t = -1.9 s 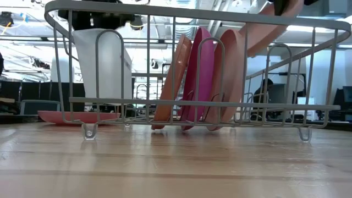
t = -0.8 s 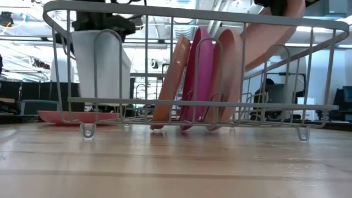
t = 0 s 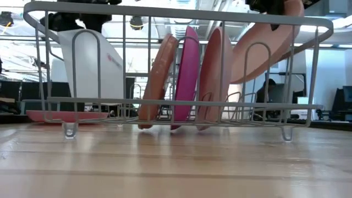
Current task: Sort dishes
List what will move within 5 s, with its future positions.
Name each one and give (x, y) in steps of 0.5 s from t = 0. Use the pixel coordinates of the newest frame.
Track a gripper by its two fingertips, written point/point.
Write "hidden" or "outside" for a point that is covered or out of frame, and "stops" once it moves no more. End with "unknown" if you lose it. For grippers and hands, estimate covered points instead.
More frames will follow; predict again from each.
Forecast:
peach plate: (263, 40) (255, 46) (255, 46) (256, 47) (256, 47) (260, 41) (263, 28) (265, 17) (257, 12) (246, 10) (245, 9)
robot's left gripper: (84, 52)/(97, 46) (85, 49)/(95, 41) (90, 54)/(100, 47) (94, 57)/(104, 51) (112, 51)/(120, 41) outside (179, 12)/outside (201, 25)/(210, 9) (214, 22)/(221, 6) (214, 27)/(218, 20) (216, 22)/(217, 22)
robot's right gripper: (278, 30)/(282, 31) (273, 33)/(277, 33) (276, 39)/(280, 40) (275, 33)/(279, 33) (275, 32)/(279, 33) (275, 33)/(278, 33) (279, 19)/(282, 20) (284, 9)/(286, 11) (277, 7)/(279, 9) (265, 5)/(267, 7) (262, 3)/(264, 5)

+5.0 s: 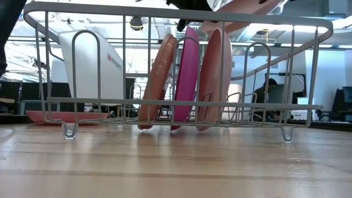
peach plate: (245, 9) (241, 6) (237, 2) (234, 1) (233, 1) (234, 1) (228, 1) (222, 0) (217, 0) hidden (224, 0)
robot's left gripper: (216, 22)/(217, 22) (219, 16)/(219, 16) (221, 11)/(221, 11) (216, 17)/(216, 17) (216, 22)/(217, 18) (216, 22)/(219, 16) (218, 13)/(219, 12) (215, 6)/(215, 6) outside outside outside
robot's right gripper: (262, 3)/(264, 5) outside outside outside outside outside outside outside outside outside outside

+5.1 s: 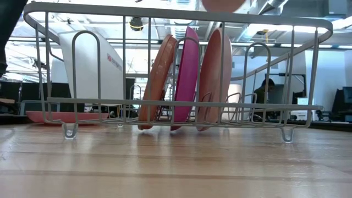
peach plate: (224, 0) (239, 11) (250, 29) (254, 40) (253, 49) (250, 59) (247, 69) (248, 72) (245, 75) (241, 80) (244, 80)
robot's left gripper: outside outside (251, 1)/(250, 1) (252, 6)/(251, 6) (250, 12)/(249, 12) (254, 22)/(253, 22) (250, 31)/(249, 32) (251, 31)/(248, 33) (252, 22)/(241, 31) outside (137, 27)/(145, 21)

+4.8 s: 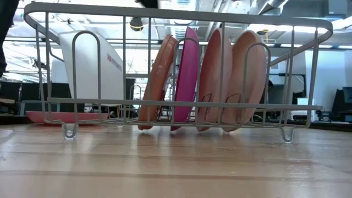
pink plate: (68, 117) (68, 117) (68, 117) (68, 117) (68, 117) (66, 116) (70, 115) (92, 111) (110, 102) (130, 79) hidden
robot's left gripper: (151, 18)/(156, 16) (115, 52)/(124, 47) (91, 86)/(90, 86) (91, 101)/(87, 100) (89, 110)/(83, 111) (84, 114)/(80, 115) (79, 118)/(79, 118) (97, 104)/(97, 104) (114, 85)/(114, 85) (122, 75)/(122, 75) (141, 38)/(141, 38)

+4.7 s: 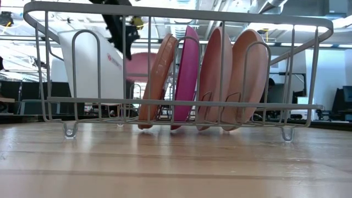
robot's left gripper: (131, 59)/(131, 59) (148, 25)/(148, 25) (167, 2)/(167, 2) outside outside outside outside outside outside outside outside

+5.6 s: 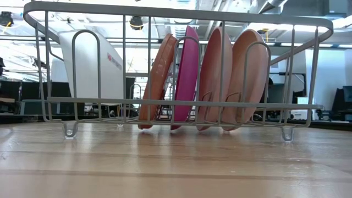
pink plate: hidden hidden hidden hidden (247, 1) (244, 1) (239, 1) (233, 1) (233, 1) (226, 3) (203, 4)
robot's left gripper: outside outside outside outside outside outside outside outside outside (206, 1)/(206, 1) (186, 2)/(186, 2)
robot's right gripper: outside outside outside outside outside outside outside outside outside outside outside/(289, 9)

